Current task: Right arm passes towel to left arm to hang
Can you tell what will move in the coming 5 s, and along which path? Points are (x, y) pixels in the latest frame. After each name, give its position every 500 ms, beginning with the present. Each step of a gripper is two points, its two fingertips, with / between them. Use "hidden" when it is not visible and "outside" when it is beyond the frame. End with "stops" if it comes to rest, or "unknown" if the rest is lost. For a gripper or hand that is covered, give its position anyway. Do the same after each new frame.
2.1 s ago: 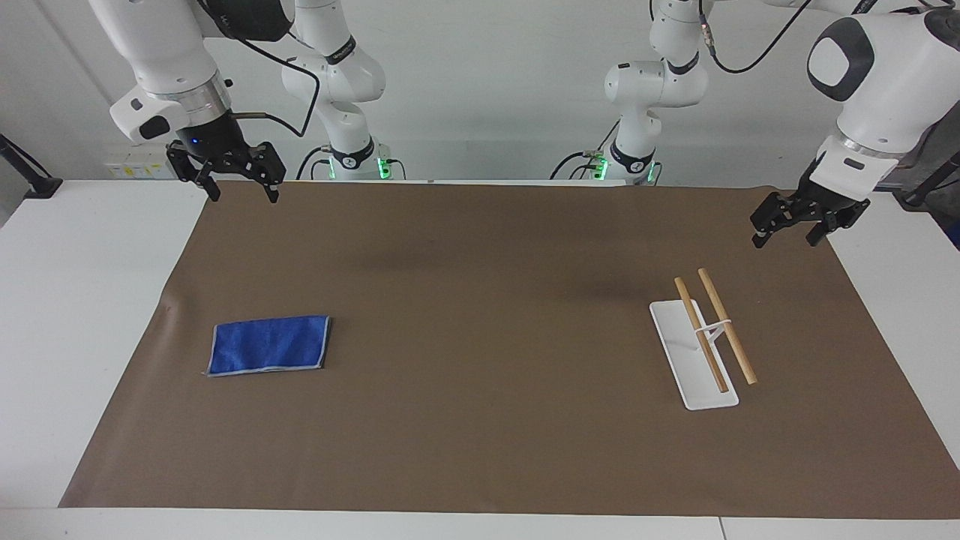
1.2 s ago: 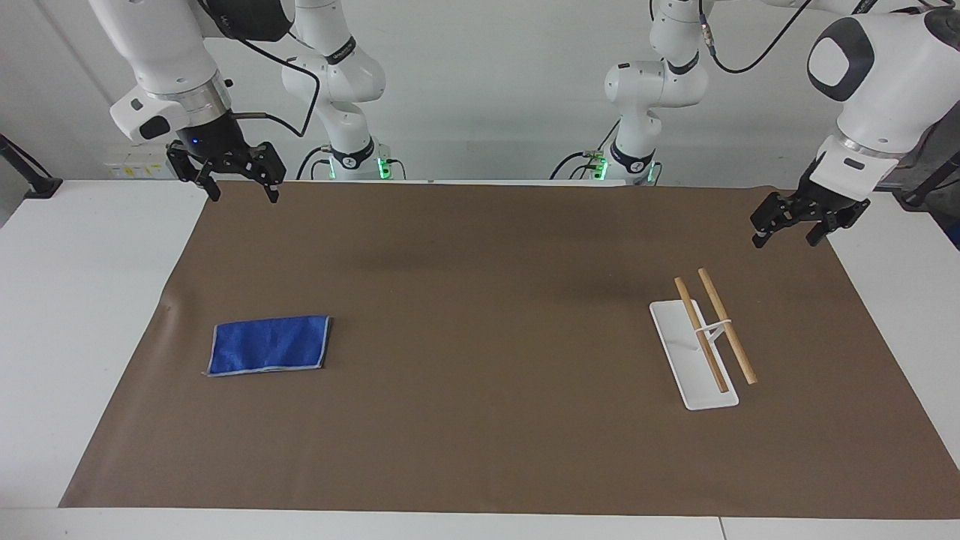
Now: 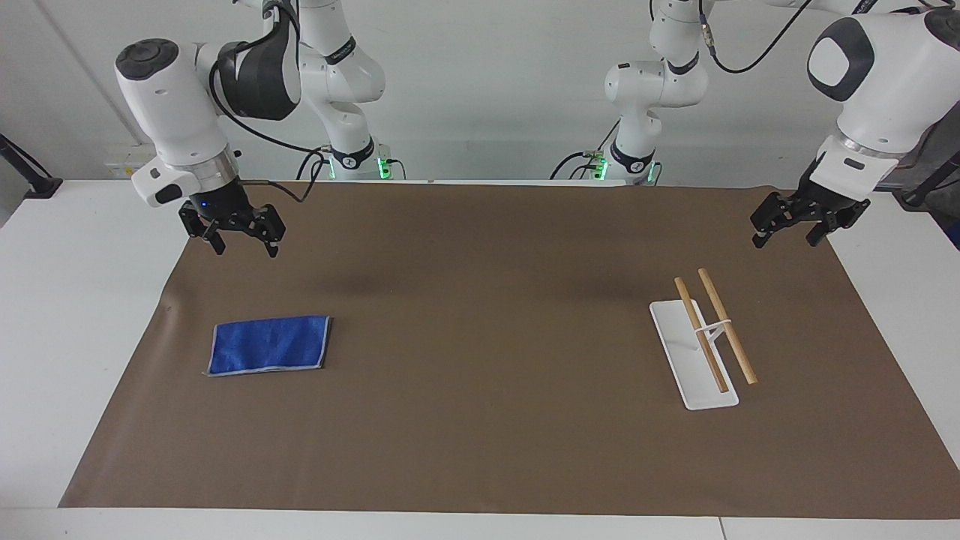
blue towel: (269, 345) (269, 345) (269, 345) (269, 345) (271, 347) (279, 327) (309, 280) (366, 267) (432, 255) (468, 245) (525, 235)
robot's left gripper: (760, 244)/(810, 241) (760, 244)/(810, 241) (760, 244)/(810, 241) (760, 244)/(810, 241) (760, 244)/(810, 241) (760, 244)/(810, 241) (760, 244)/(810, 241) (760, 244)/(810, 241) (760, 244)/(810, 241) (742, 243)/(791, 243) (659, 237)/(685, 234)
robot's right gripper: (225, 273)/(273, 274) (235, 320)/(279, 321) (246, 343)/(287, 342) (253, 347)/(280, 346) (267, 348)/(268, 348) (268, 317)/(270, 317) (293, 267)/(295, 267) (349, 261)/(350, 260) (428, 246)/(429, 246) (488, 230)/(490, 230) (515, 235)/(516, 235)

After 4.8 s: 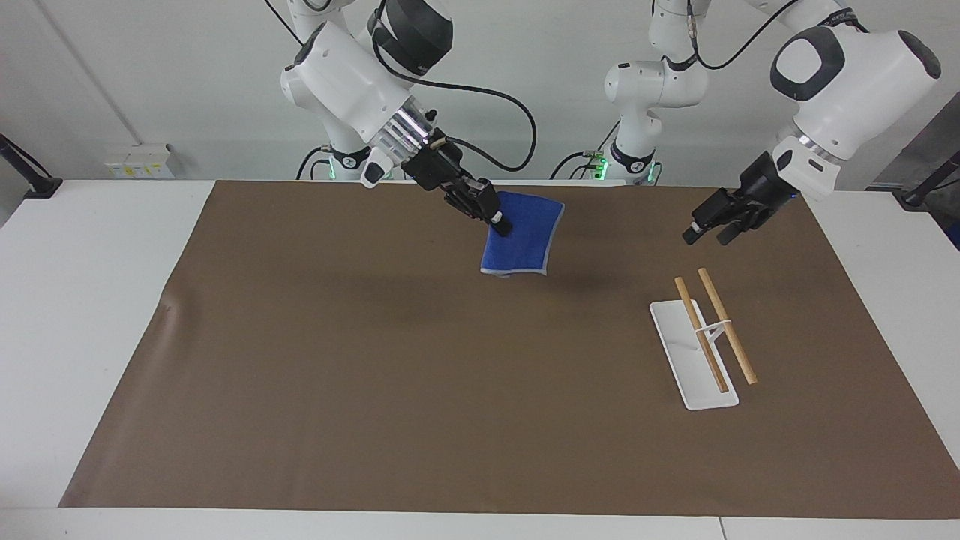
blue towel: (522, 234) (531, 239) (535, 241) (535, 242) (535, 243) (534, 245) (545, 255) (563, 276) (626, 315) (691, 338) (727, 342)
robot's left gripper: (689, 241)/(720, 241) (592, 234)/(603, 222) (564, 240)/(562, 226) (567, 245)/(564, 234) (563, 250)/(563, 247) (563, 251)/(563, 250) (565, 250)/(565, 250) (580, 259)/(581, 259) (642, 312)/(642, 312) (726, 337)/(726, 337) (784, 342)/(784, 342)
robot's right gripper: (507, 232)/(508, 232) (519, 241)/(521, 241) (520, 240)/(522, 240) (520, 240)/(521, 240) (520, 240)/(521, 241) (519, 240)/(520, 240) (489, 244)/(503, 247) (377, 258)/(408, 266) (298, 236)/(341, 246) (261, 207)/(310, 214) (232, 202)/(282, 207)

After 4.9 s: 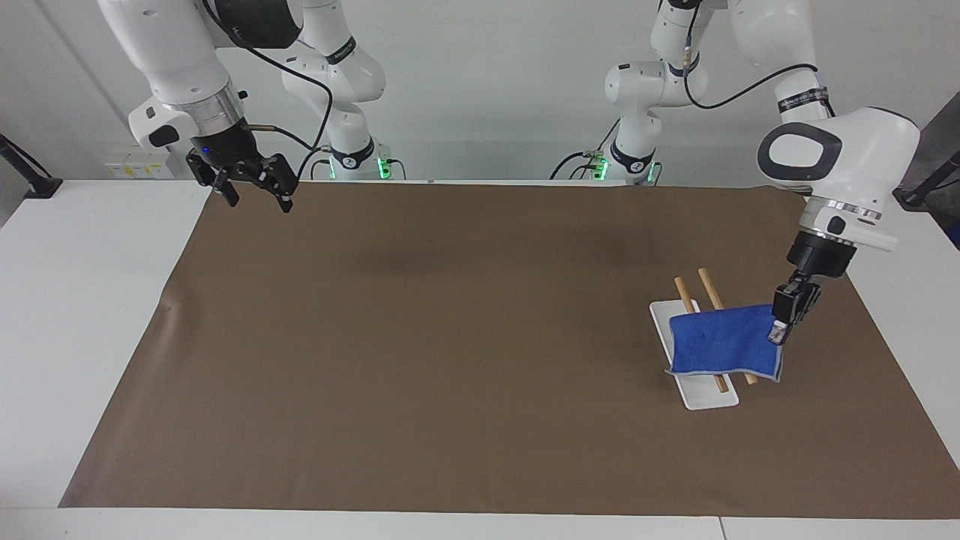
robot's left gripper: (772, 342)/(773, 342) (802, 339)/(803, 339) (783, 331)/(784, 331) (771, 324)/(771, 324) (766, 323)/(766, 323) (755, 328)/(756, 328) (750, 339)/(751, 339) (753, 343)/(766, 333) (756, 338)/(774, 328) (788, 306)/(820, 298) (803, 248)/(842, 243)

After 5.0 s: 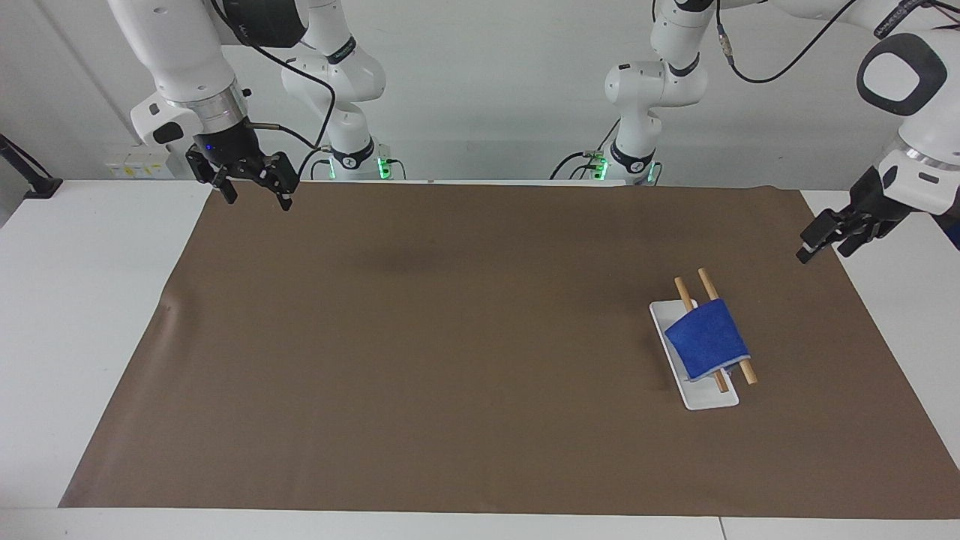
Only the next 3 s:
robot's left gripper: (803, 248)/(842, 243) (777, 222)/(824, 218) (760, 222)/(811, 219) (751, 220)/(803, 219) (738, 219)/(791, 219) (731, 222)/(784, 222) (728, 223)/(779, 224)

